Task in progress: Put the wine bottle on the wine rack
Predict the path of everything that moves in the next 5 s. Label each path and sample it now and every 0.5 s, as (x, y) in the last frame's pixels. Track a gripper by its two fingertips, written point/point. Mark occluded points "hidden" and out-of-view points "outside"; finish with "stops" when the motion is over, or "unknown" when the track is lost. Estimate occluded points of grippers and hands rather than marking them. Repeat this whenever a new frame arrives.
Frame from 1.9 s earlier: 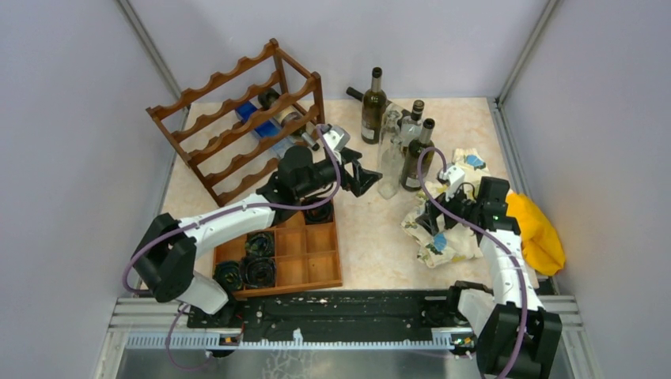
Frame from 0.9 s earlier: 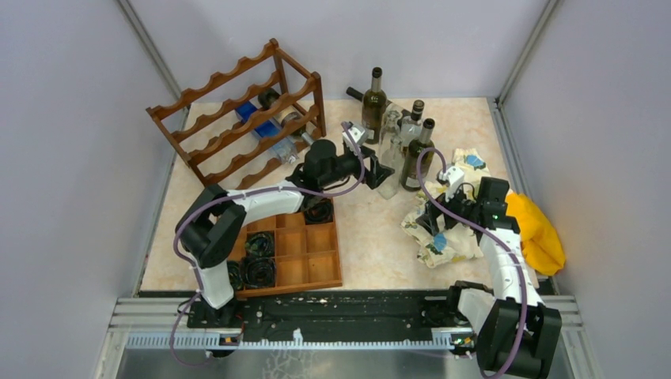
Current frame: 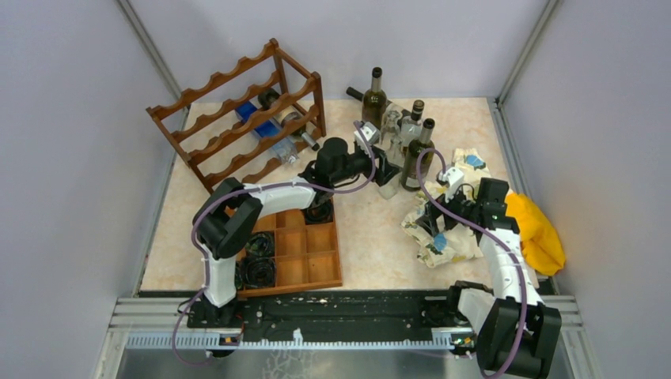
clear glass bottle: (391, 169) (390, 172) (382, 178) (369, 182) (352, 186) (334, 185) (312, 182) (289, 177) (278, 176) stops
robot's left gripper: (386, 153)/(402, 168) (393, 155)/(403, 166) (385, 164)/(393, 178) (373, 172)/(379, 191) (361, 178)/(364, 199) (346, 174)/(348, 196) (324, 169)/(327, 191) (301, 169)/(304, 190) (287, 170)/(290, 190) (285, 168)/(286, 188) (283, 164)/(284, 183)

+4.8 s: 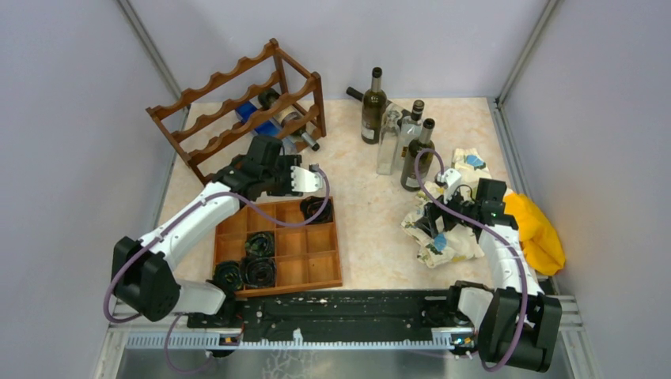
clear glass bottle: (278, 175) (273, 174) (266, 174) (261, 171) (255, 169) (251, 170) (246, 171) (245, 171) (244, 171) (246, 175) (248, 182)
robot's left gripper: (285, 164)/(286, 183) (279, 162)/(280, 181) (272, 163)/(274, 181) (264, 162)/(268, 179) (261, 160)/(267, 177) (258, 164)/(266, 182) (258, 171)/(269, 195) (256, 175)/(268, 198) (255, 176)/(265, 193) (263, 173)/(266, 180) (262, 170)/(266, 178)

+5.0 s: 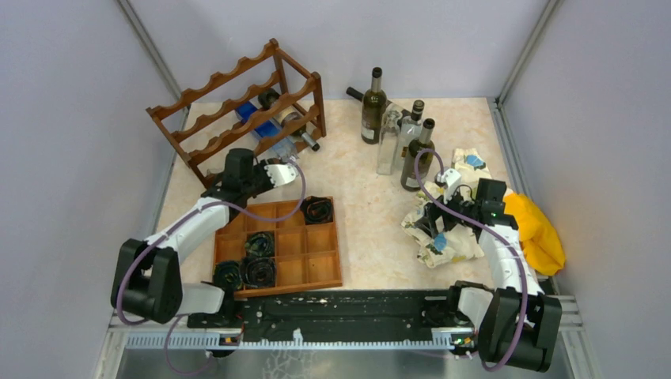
clear glass bottle: (248, 182) (270, 189) (282, 193) stops
wooden compartment tray: (278, 246) (278, 246) (278, 246) (278, 246) (278, 246) (278, 246) (286, 247) (334, 238) (342, 238) stops
robot's left gripper: (262, 170)/(266, 179) (261, 178)/(269, 188) (276, 189)/(285, 188) (274, 175)/(287, 173) (250, 161)/(277, 163) (245, 183)/(271, 183) (243, 189)/(270, 187) (244, 189)/(271, 187) (247, 190)/(272, 188) (245, 194)/(270, 193) (247, 204)/(269, 198)
robot's right gripper: (416, 223)/(434, 207) (416, 223)/(434, 207) (415, 223)/(433, 207) (409, 228)/(424, 209) (362, 250)/(360, 234) (327, 241)/(326, 237) (339, 245)/(339, 244) (384, 232)/(384, 230) (391, 234)/(391, 226) (336, 202)/(333, 180) (318, 184)/(314, 166)

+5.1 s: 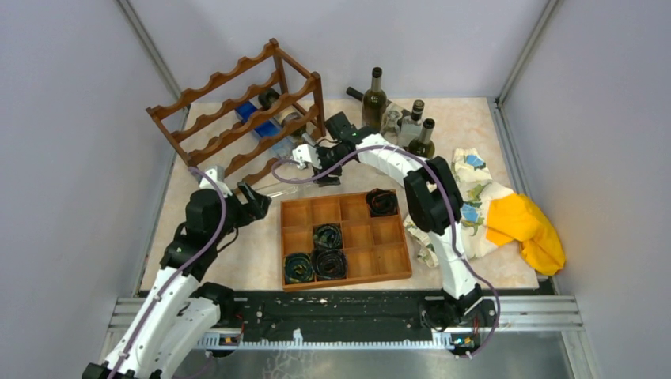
clear glass bottle: (282, 191) (281, 191) (279, 189) (277, 185) (273, 175) (268, 168) (261, 163) (254, 158) (247, 152) (242, 148) (239, 145)
robot's left gripper: (247, 206)/(269, 198) (247, 207)/(268, 198) (247, 207)/(268, 197) (230, 179)/(254, 171) (224, 176)/(249, 169) (219, 169)/(244, 162) (216, 169)/(241, 162) (214, 163)/(240, 156) stops
robot's right gripper: (319, 186)/(314, 169) (315, 198)/(311, 184) (308, 197)/(307, 190) (304, 196)/(306, 190) (305, 193)/(308, 188) (296, 193)/(300, 189) (282, 191)/(288, 188) (273, 187)/(279, 184) (264, 181)/(271, 178) (260, 176)/(267, 173) (257, 175)/(263, 172)

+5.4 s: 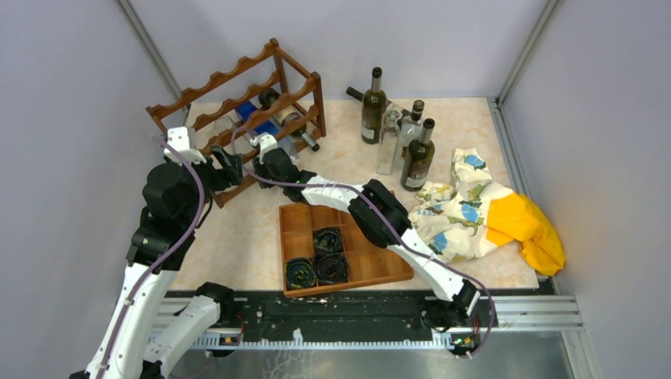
robot's left gripper: (212, 158)/(241, 155) (212, 158)/(240, 155) (210, 158)/(239, 155) (210, 161)/(238, 158) (211, 161)/(239, 158) (212, 159)/(240, 156) (211, 158)/(241, 156) (232, 145)/(256, 154) (282, 154)/(290, 157) (312, 170)/(322, 170) (307, 166)/(317, 165)
robot's right gripper: (256, 176)/(262, 172) (249, 167)/(259, 162) (253, 180)/(266, 171) (257, 183)/(268, 173) (261, 181)/(268, 176) (257, 173)/(262, 170) (260, 193)/(270, 178) (320, 207)/(318, 178) (396, 150)/(416, 119) (425, 139)/(450, 122) (417, 141)/(441, 128)

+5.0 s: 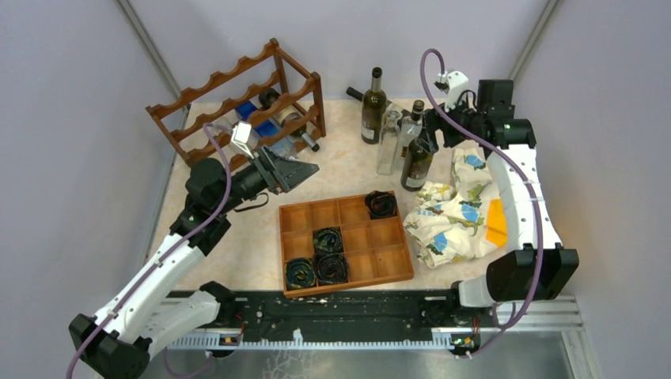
dark green wine bottle: (418, 159) (418, 159) (420, 159) (427, 157) (420, 162) (390, 177) (359, 193) (346, 201) (345, 205) (336, 210) (323, 213)
robot's left gripper: (307, 166)/(317, 166) (304, 169)/(314, 166) (304, 171)/(314, 168) (309, 173)/(318, 169) (319, 175)/(328, 171) (334, 174)/(342, 164) (322, 178)/(332, 211) (339, 190)/(345, 223) (345, 199)/(349, 226) (331, 207)/(333, 236) (318, 202)/(317, 231)
robot's right gripper: (417, 141)/(441, 128) (417, 136)/(433, 128) (421, 134)/(427, 131) (437, 140)/(445, 136) (430, 132)/(437, 127) (390, 160)/(393, 151) (366, 182)/(367, 173) (362, 182)/(364, 173) (362, 184)/(363, 175) (368, 212)/(373, 181) (365, 213)/(369, 191)

